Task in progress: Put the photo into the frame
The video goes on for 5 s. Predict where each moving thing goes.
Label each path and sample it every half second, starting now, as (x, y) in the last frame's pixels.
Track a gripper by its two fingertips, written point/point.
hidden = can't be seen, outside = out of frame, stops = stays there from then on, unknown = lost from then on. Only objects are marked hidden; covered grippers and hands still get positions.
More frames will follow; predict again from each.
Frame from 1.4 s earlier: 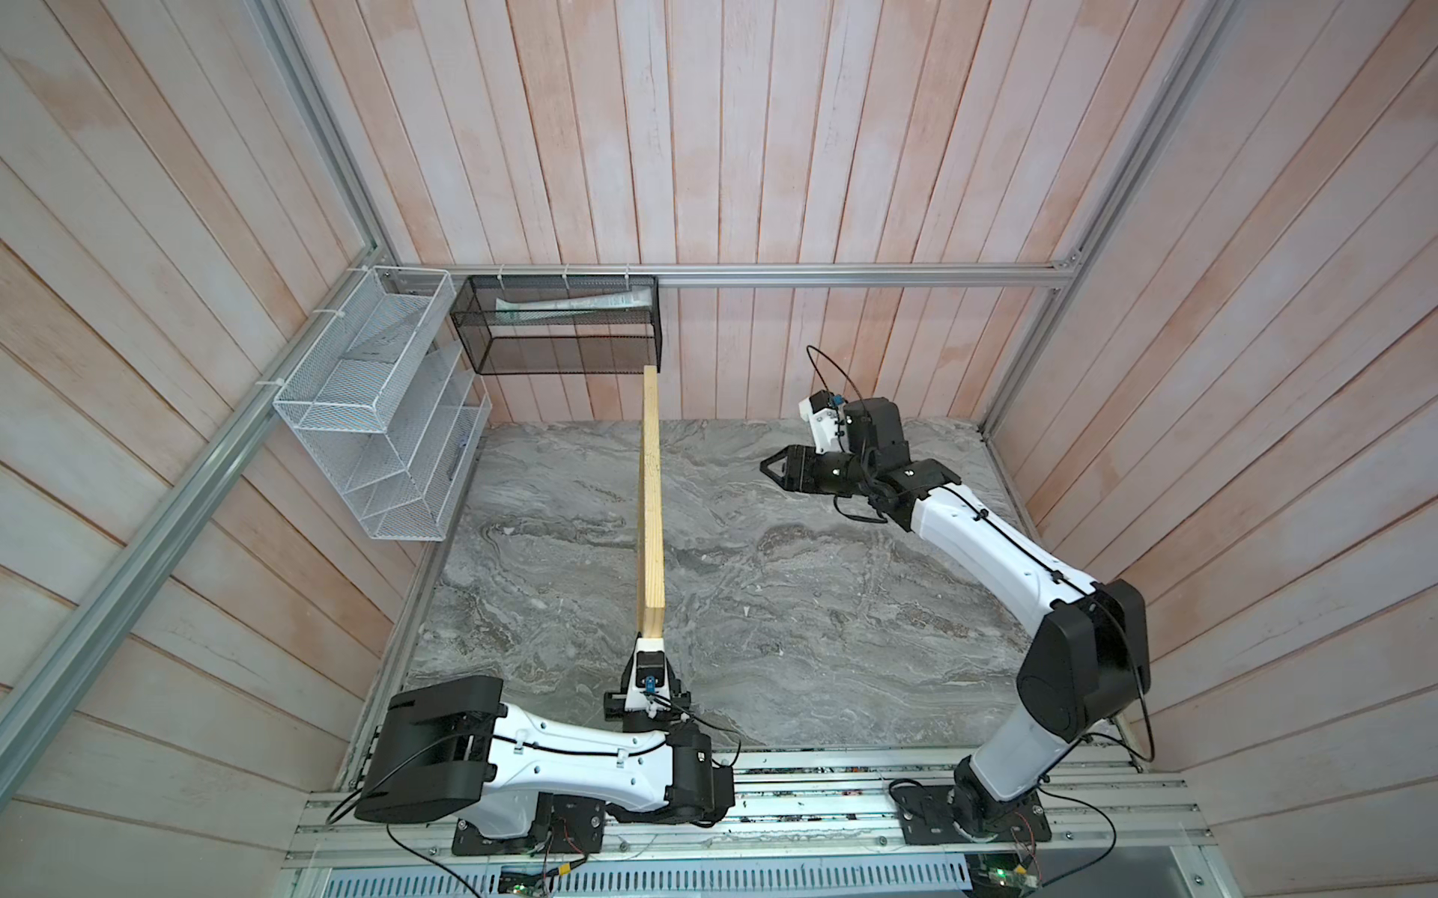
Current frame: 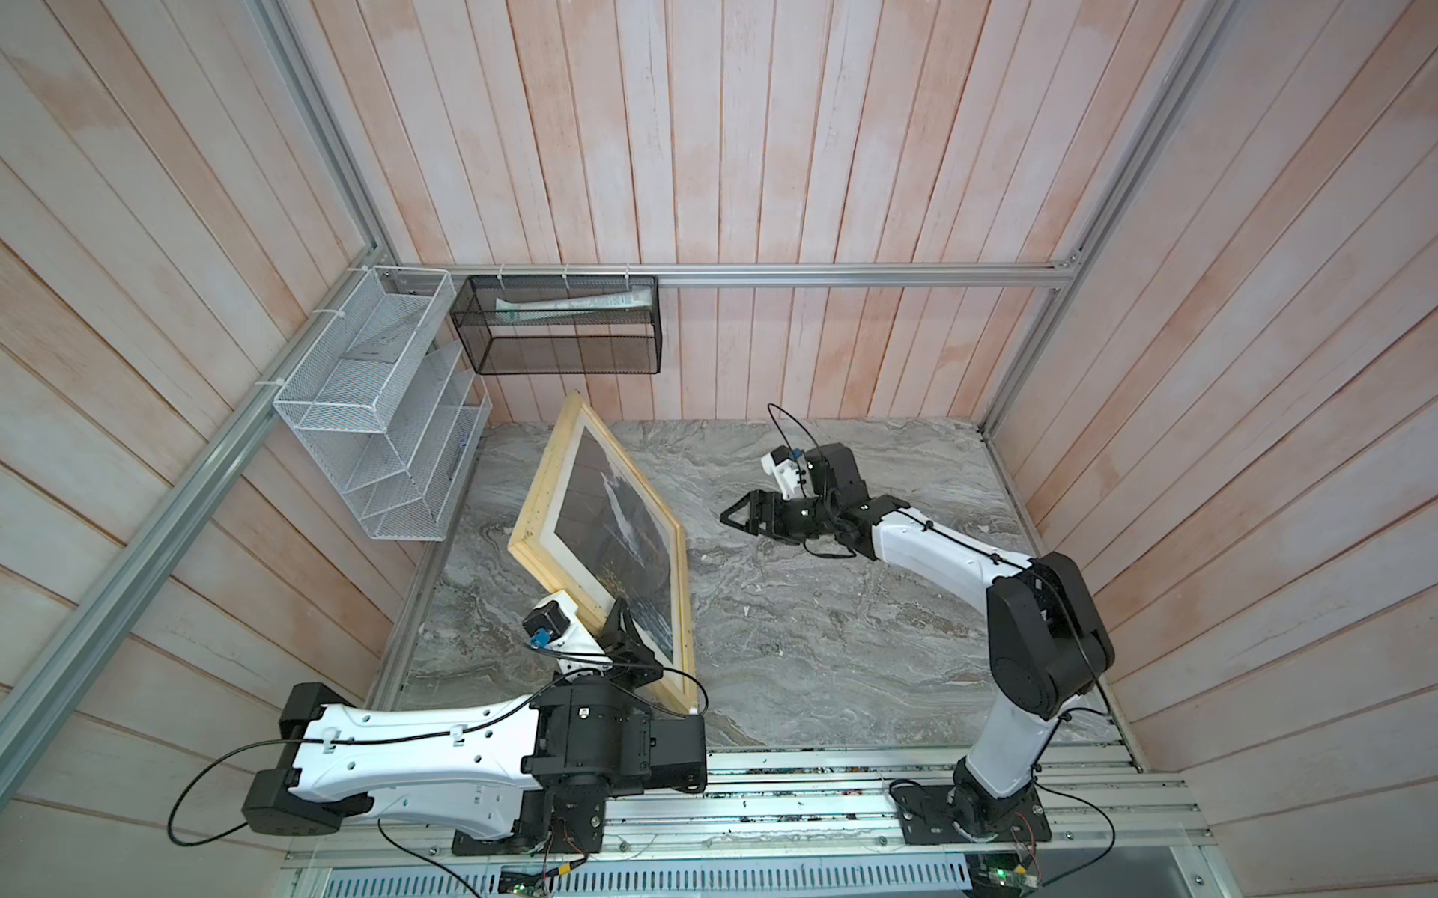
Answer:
robot's left gripper: (609, 606)/(622, 601) (612, 602)/(625, 596) (612, 596)/(625, 590) (619, 592)/(631, 585) (632, 591)/(643, 584) (636, 593)/(646, 585) (625, 599)/(651, 579) (611, 601)/(652, 572) (605, 603)/(650, 571) (593, 611)/(644, 575) (592, 615)/(641, 579)
robot's right gripper: (723, 517)/(751, 526) (727, 567)/(740, 592) (701, 564)/(706, 592) (691, 567)/(690, 598) (690, 576)/(687, 596) (701, 578)/(699, 591) (714, 572)/(712, 583) (721, 554)/(716, 571) (724, 548)/(717, 568) (719, 540)/(712, 559) (712, 534)/(707, 553)

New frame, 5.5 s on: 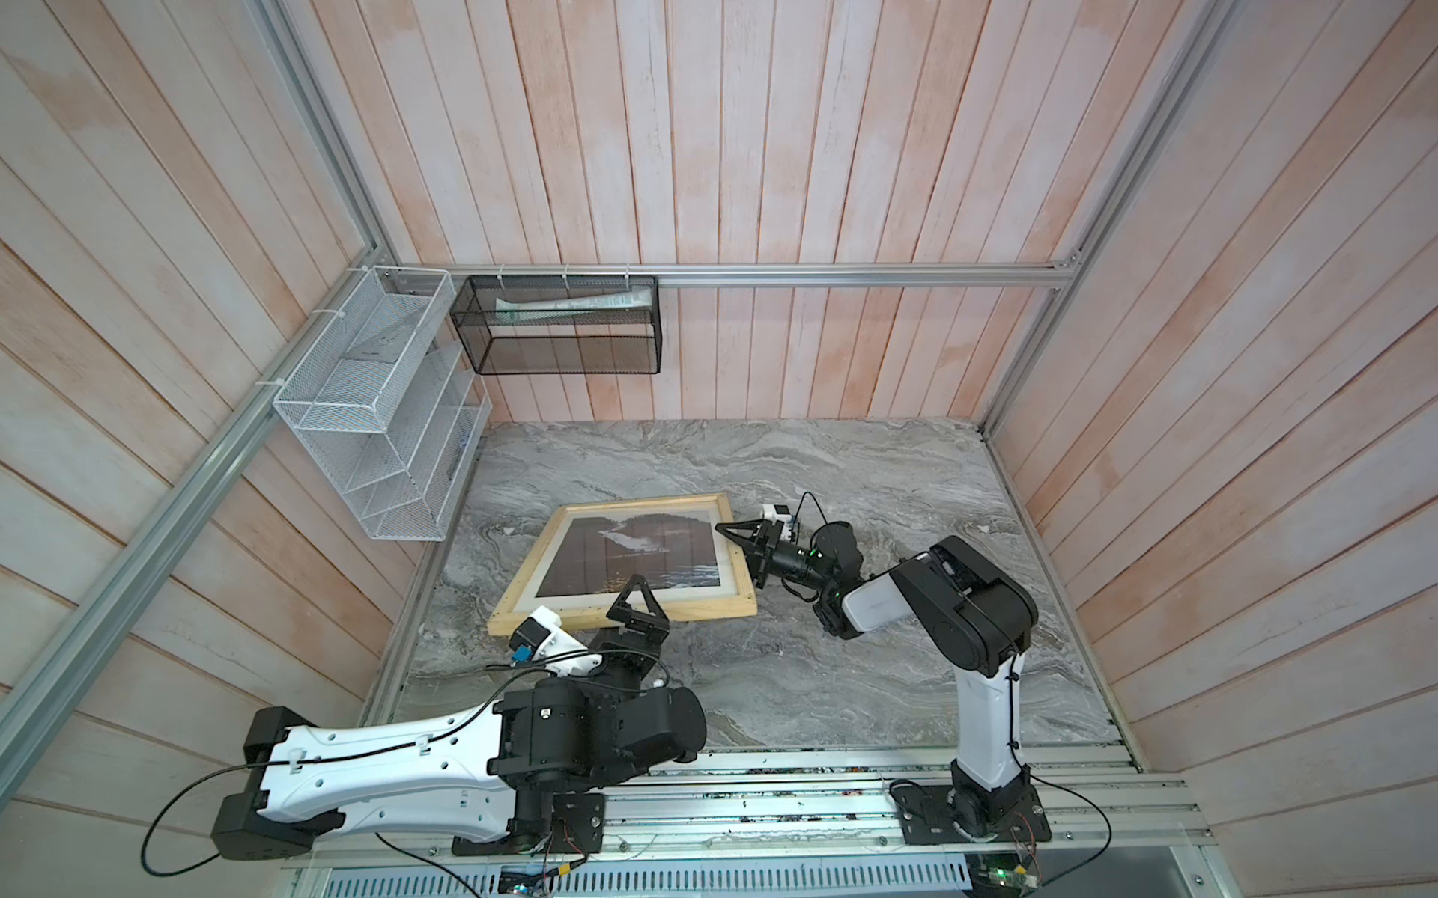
wooden picture frame with waterfall photo: (631, 559) (652, 550) (665, 560) (679, 570) (704, 570) (730, 570) (751, 571) stops
robot's left gripper: (612, 622)/(641, 579) (638, 610)/(659, 568) (641, 559)/(676, 521) (685, 511)/(728, 495) (641, 500)/(697, 492) (595, 541)/(651, 528) (610, 560)/(662, 549) (634, 577)/(678, 567) (648, 584)/(686, 575) (656, 590)/(692, 584) (658, 571)/(694, 565)
robot's right gripper: (717, 527)/(713, 543) (726, 520)/(724, 535) (743, 528)/(744, 543) (750, 541)/(753, 551) (762, 540)/(765, 545) (804, 549)/(807, 555) (825, 563)/(833, 572) (840, 556)/(856, 567) (836, 562)/(851, 571) stops

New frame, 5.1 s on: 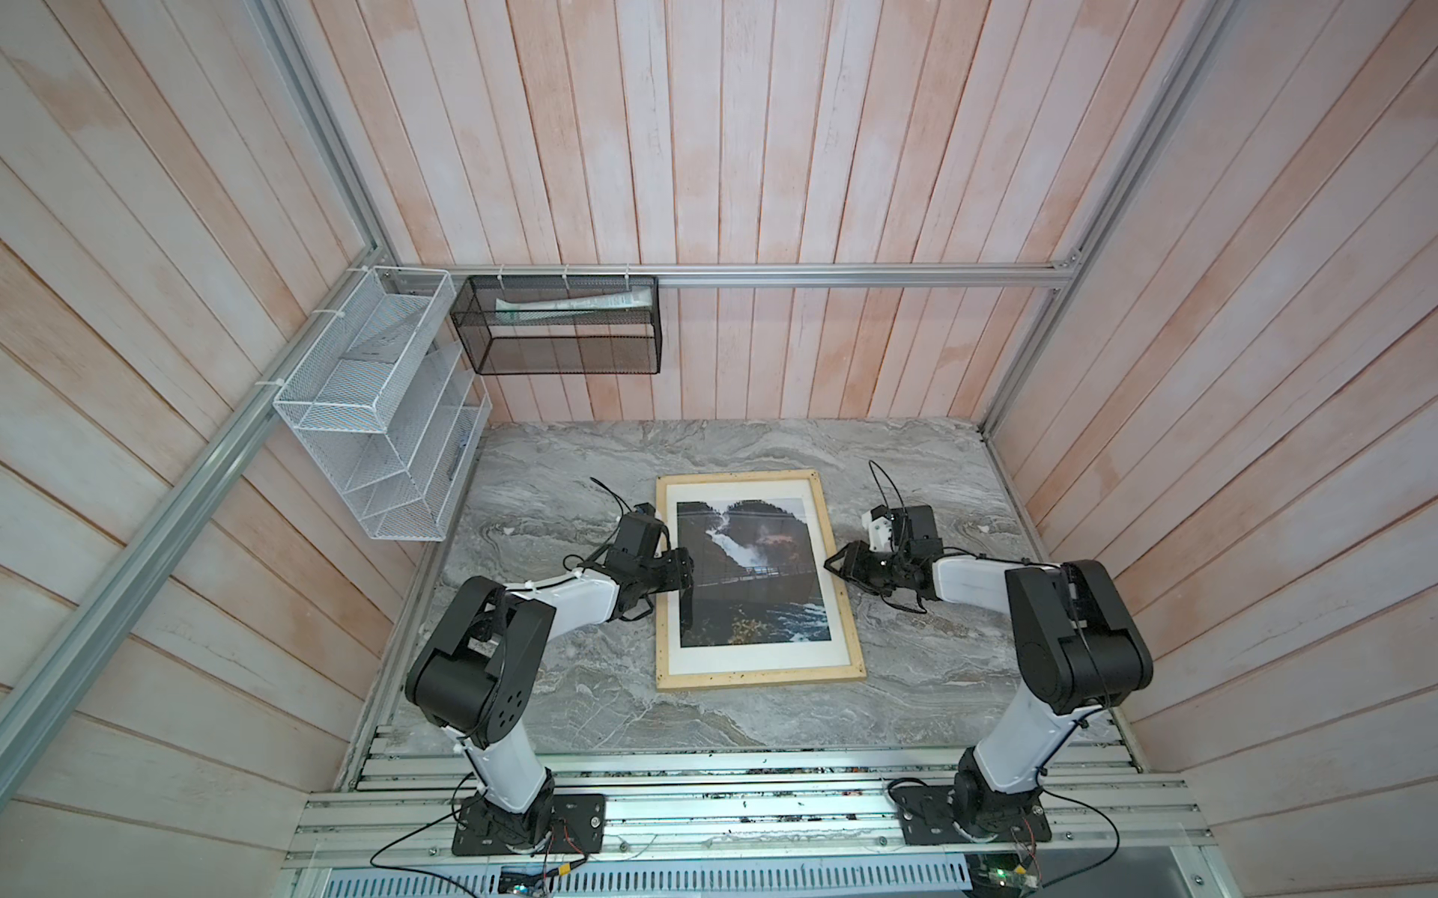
robot's left gripper: (658, 570)/(693, 564) (602, 500)/(654, 492) (526, 480)/(587, 464) (499, 559)/(557, 540) (505, 564)/(562, 552) (515, 547)/(571, 538) stops
robot's right gripper: (826, 564)/(840, 572) (879, 512)/(900, 522) (954, 471)/(1010, 494) (945, 518)/(1001, 536) (939, 522)/(996, 533) (935, 540)/(995, 544) (914, 551)/(969, 554) stops

